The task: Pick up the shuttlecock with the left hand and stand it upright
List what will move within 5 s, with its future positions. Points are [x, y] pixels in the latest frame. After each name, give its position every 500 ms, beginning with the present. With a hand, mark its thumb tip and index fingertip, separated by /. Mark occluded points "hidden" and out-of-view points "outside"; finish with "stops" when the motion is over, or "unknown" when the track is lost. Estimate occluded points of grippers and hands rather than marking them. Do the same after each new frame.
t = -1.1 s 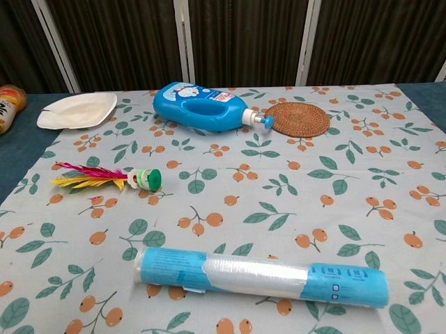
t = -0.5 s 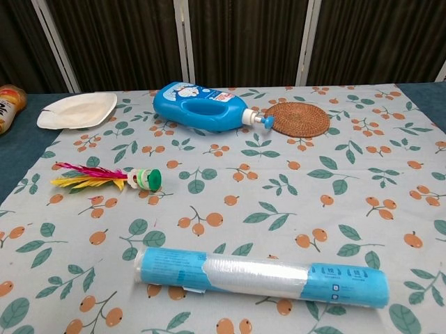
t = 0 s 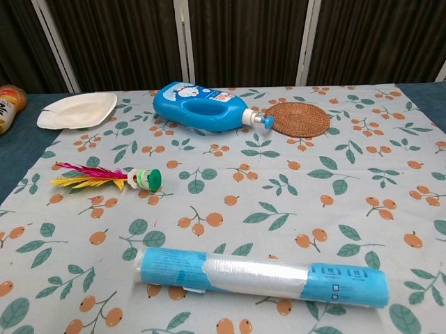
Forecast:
colorful feathered shuttlecock: [111, 178] [111, 178] [111, 178] [111, 178] [111, 178] [111, 178] [110, 177] [111, 167] [118, 145] [126, 144] [128, 144]
left robot hand: outside outside [55, 173]/[62, 158] [71, 175]/[75, 164] [72, 169]/[75, 165] [70, 168]/[72, 165] [67, 167]/[68, 163] [74, 148]/[75, 145] [94, 108]/[96, 104] [109, 90]/[113, 88] [104, 86]/[126, 39]

